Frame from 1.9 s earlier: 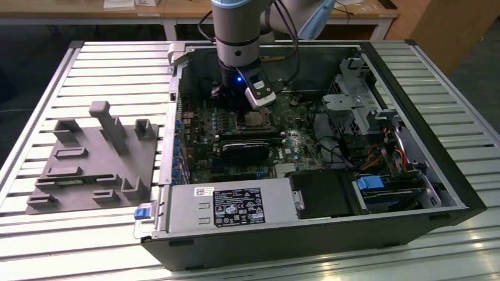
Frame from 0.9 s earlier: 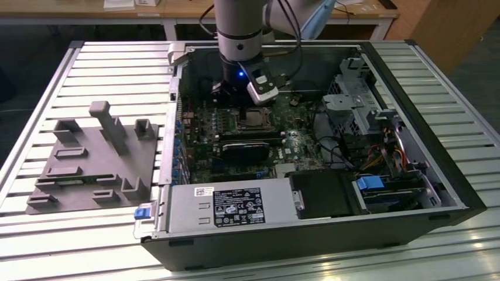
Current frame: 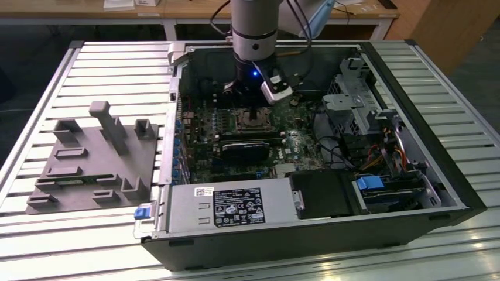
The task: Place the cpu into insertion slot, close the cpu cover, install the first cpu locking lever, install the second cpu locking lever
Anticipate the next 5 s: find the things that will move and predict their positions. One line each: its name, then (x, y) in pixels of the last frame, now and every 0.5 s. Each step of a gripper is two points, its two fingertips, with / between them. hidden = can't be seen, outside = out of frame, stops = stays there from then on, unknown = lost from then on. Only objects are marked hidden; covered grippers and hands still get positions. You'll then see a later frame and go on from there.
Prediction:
gripper: (254, 119)/(254, 119) (255, 119)/(255, 119) (255, 115)/(255, 115) (255, 112)/(255, 112) (255, 111)/(255, 111) (255, 111)/(255, 111) (255, 111)/(255, 111) (253, 111)/(253, 111) (247, 111)/(247, 111) (240, 112)/(240, 112) (234, 112)/(234, 112)

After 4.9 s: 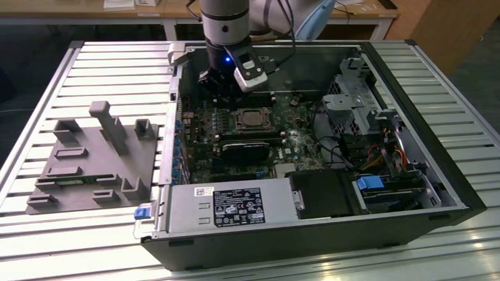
metal cpu locking lever: (231, 99) (231, 99) (231, 99) (231, 99) (231, 99) (231, 99) (232, 99) (236, 100) (240, 101) (244, 102) (248, 103)
gripper: (236, 112)/(236, 112) (231, 112)/(231, 112) (230, 111)/(230, 111) (228, 109)/(228, 109) (227, 105)/(227, 105) (226, 100)/(226, 100) (226, 98)/(225, 98) (227, 98)/(227, 98) (233, 98)/(233, 98) (241, 97)/(241, 97) (248, 97)/(248, 97)

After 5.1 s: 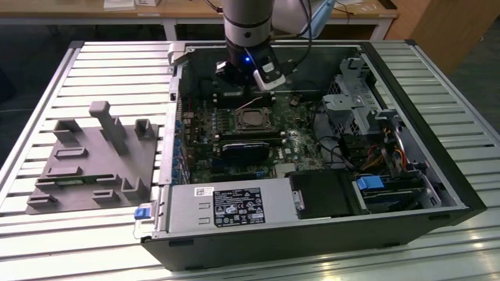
gripper: (248, 97)/(248, 97) (250, 97)/(250, 97) (254, 97)/(254, 97) (256, 98)/(256, 98) (256, 101)/(256, 101) stops

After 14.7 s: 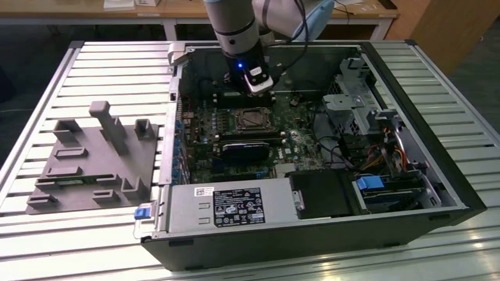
gripper: (259, 104)/(259, 104) (259, 102)/(259, 102) (259, 102)/(259, 102) (255, 104)/(255, 104) (253, 105)/(253, 105) (253, 106)/(253, 106) (253, 107)/(253, 107) (254, 109)/(253, 109) (254, 112)/(254, 112) (255, 115)/(255, 115) (258, 116)/(258, 116)

